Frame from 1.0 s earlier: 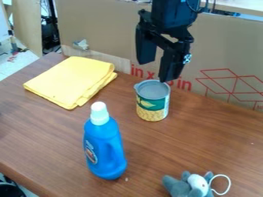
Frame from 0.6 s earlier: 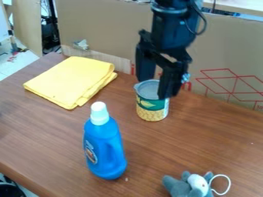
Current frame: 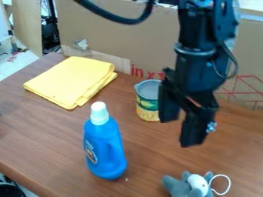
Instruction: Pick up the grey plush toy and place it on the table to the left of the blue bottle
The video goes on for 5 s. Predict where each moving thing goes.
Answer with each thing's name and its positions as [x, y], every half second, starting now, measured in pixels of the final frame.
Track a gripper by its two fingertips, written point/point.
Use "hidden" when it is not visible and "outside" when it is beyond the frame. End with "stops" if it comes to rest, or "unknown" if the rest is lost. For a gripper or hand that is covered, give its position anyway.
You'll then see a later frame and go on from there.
grey plush toy: [193, 188] [193, 188] [193, 189] [195, 192] [203, 195] [198, 112] [107, 44] [59, 68] [43, 110] [45, 128] [44, 133]
black robot gripper: [169, 120]/[191, 145] [179, 148]/[202, 176] [181, 170]/[205, 195] [180, 184]/[207, 195] [188, 189]/[210, 195] [180, 109]/[197, 126] [95, 44]/[109, 59] [47, 68]/[61, 81] [32, 109]/[45, 119] [37, 115]/[52, 125] [42, 100]/[61, 111]

